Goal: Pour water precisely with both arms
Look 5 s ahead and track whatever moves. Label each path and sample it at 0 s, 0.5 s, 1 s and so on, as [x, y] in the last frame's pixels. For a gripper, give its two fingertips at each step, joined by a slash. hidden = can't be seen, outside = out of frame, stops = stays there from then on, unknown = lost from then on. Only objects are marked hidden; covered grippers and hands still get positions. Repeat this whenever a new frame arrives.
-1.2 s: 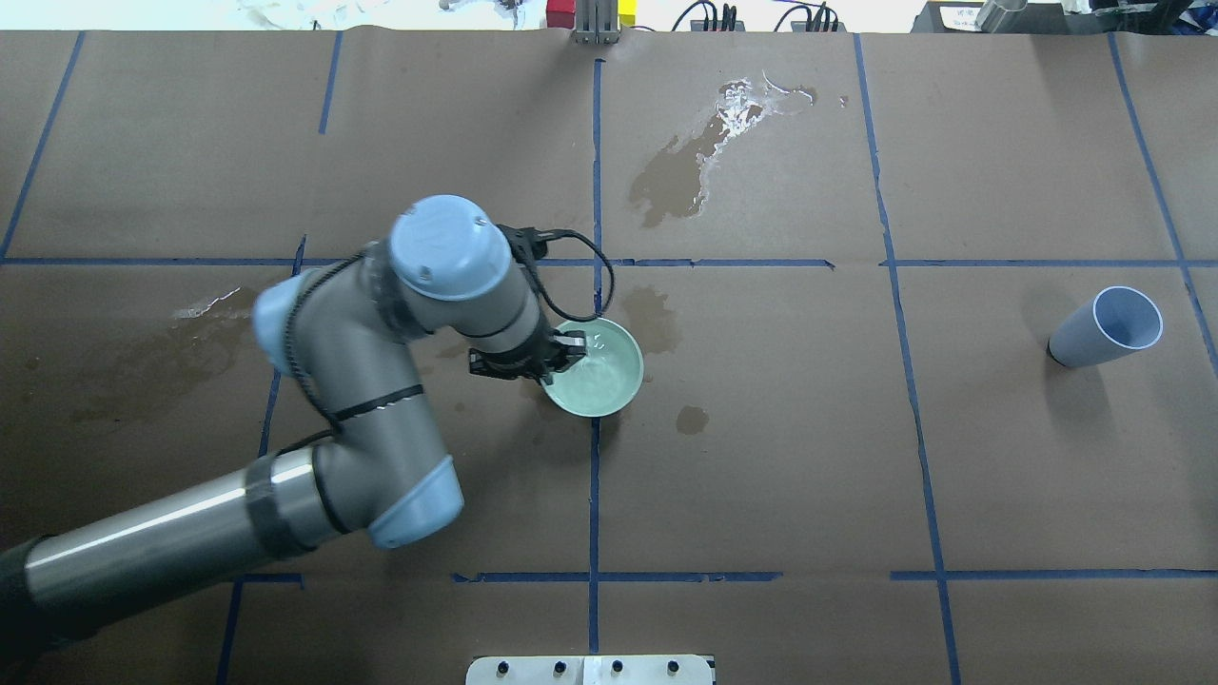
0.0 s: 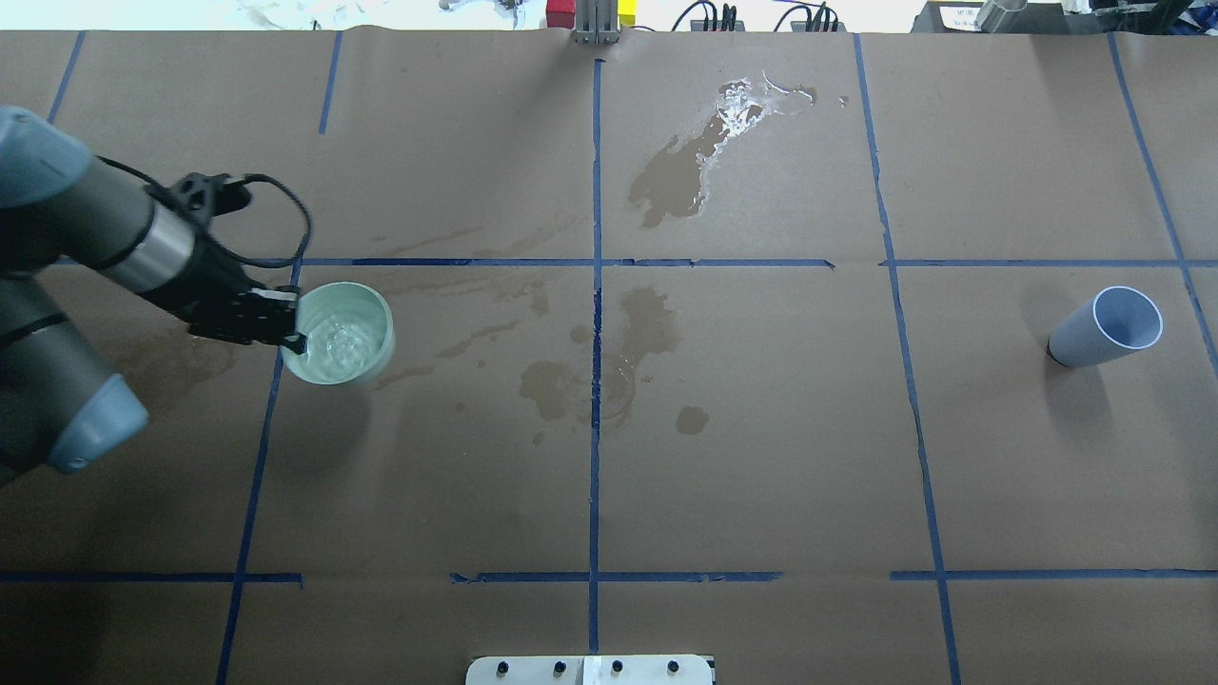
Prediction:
light green bowl: [339, 333] [231, 335] [141, 340] [97, 353] [83, 365] stops
robot's left gripper: [303, 348]/[305, 348] [187, 347]/[189, 347] [106, 341]/[108, 341] [66, 354]/[68, 354] [53, 367]/[55, 368] [49, 369]/[59, 369] [17, 346]/[61, 350] outside outside outside outside

